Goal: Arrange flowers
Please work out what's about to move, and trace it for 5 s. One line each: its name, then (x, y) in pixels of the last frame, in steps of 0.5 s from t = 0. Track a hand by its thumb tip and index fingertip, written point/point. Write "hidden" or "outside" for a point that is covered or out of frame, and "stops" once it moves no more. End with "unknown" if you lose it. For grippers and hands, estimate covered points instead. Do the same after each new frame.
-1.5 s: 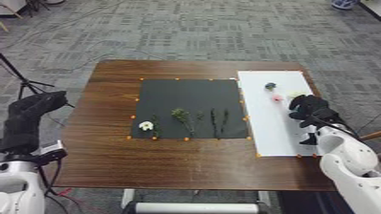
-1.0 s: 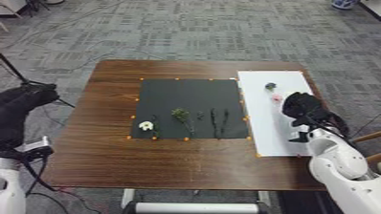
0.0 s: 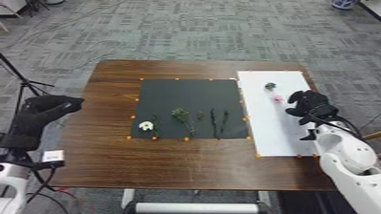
round pale teal flower: hidden hidden hidden (281, 104) (235, 86) (172, 93) (147, 98) (151, 111) (154, 112) stops
left hand: (80, 107)/(83, 100) (83, 109)/(86, 102) (85, 110)/(89, 104) (72, 112)/(74, 105) (33, 114)/(35, 105) (46, 105)/(48, 97) (68, 99)/(71, 91) (77, 92)/(77, 83) (68, 102)/(70, 93) (63, 115)/(64, 108) (65, 118)/(67, 110)
right hand: (286, 111)/(289, 102) (289, 111)/(292, 103) (292, 112)/(295, 105) (276, 106)/(279, 99) (233, 87)/(235, 81) (170, 95)/(168, 87) (146, 99)/(145, 92) (148, 112)/(148, 105) (152, 112)/(150, 105) (153, 111)/(149, 100) (152, 100)/(148, 86)

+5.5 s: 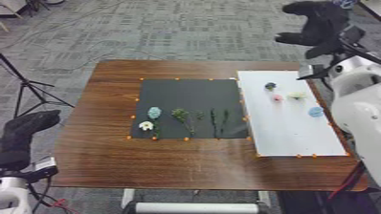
light blue flower: (316, 112) (316, 112) (315, 112) (314, 113) (307, 111) (240, 75) (186, 93) (175, 102) (181, 106) stops
left hand: (59, 119)/(60, 111) (68, 121)/(69, 113) (71, 123)/(72, 115) (72, 125)/(73, 118) (72, 125)/(71, 117) (68, 125)/(67, 117) (72, 118)/(72, 110) (76, 118)/(75, 110) (78, 120)/(77, 112) stops
right hand: (276, 39)/(283, 9) (308, 90)/(318, 73) (310, 107)/(318, 95) (308, 117)/(313, 109) (305, 112)/(308, 107) (241, 77)/(244, 71) (187, 94)/(187, 87) (174, 103)/(174, 96) (179, 105)/(179, 97) (215, 83)/(219, 66) (262, 82)/(271, 66)

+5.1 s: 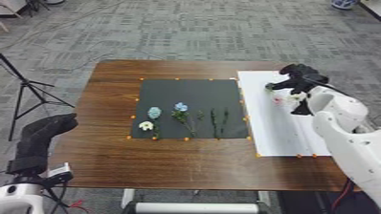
pink flower: (277, 99) (277, 100) (255, 92) (210, 94) (192, 102) (192, 107) (191, 111) stops
cream flower: (296, 96) hidden (296, 96) (296, 96) (296, 96) (296, 96) (296, 96) (296, 96) hidden hidden (284, 100)
right hand: (270, 87)/(280, 73) (271, 100)/(277, 90) (252, 94)/(256, 88) (208, 94)/(210, 88) (189, 101)/(190, 95) (190, 103)/(189, 97) (187, 104)/(185, 97) (218, 78)/(220, 58) (271, 99)/(279, 77) (286, 102)/(291, 87) (284, 105)/(286, 94)

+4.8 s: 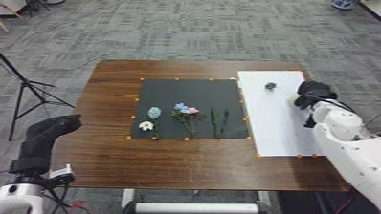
cream flower: (296, 98) (267, 102) (238, 105) (215, 108) stops
dark blue-green flower: (270, 86) (270, 86) (270, 86) (270, 86) (270, 86) hidden hidden hidden hidden (274, 93) (270, 93)
right hand: (295, 103)/(298, 92) (267, 107)/(268, 96) (239, 110)/(239, 100) (216, 113)/(216, 102) (221, 107)/(223, 94) (239, 85)/(242, 71) (255, 89)/(261, 76) (261, 96)/(265, 85) (266, 97)/(271, 86) (271, 98)/(276, 88) (269, 98)/(274, 89)

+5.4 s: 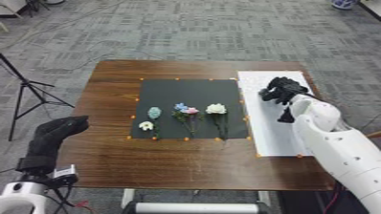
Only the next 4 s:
dark blue-green flower: (264, 93) (260, 95) (255, 96) (247, 100) (239, 115) stops
left hand: (88, 125)/(88, 117) (88, 124)/(88, 116) (87, 125)/(87, 116) (87, 124)/(87, 115) (88, 123)/(88, 115) (89, 124)/(90, 115) (93, 125)/(93, 117) (103, 127)/(103, 120) (113, 128)/(113, 122)
right hand: (263, 98)/(268, 89) (257, 97)/(258, 90) (252, 97)/(253, 90) (244, 100)/(246, 94) (235, 116)/(238, 109) (233, 116)/(235, 107) (263, 86)/(268, 76) (292, 73)/(301, 61) (277, 98)/(285, 87)

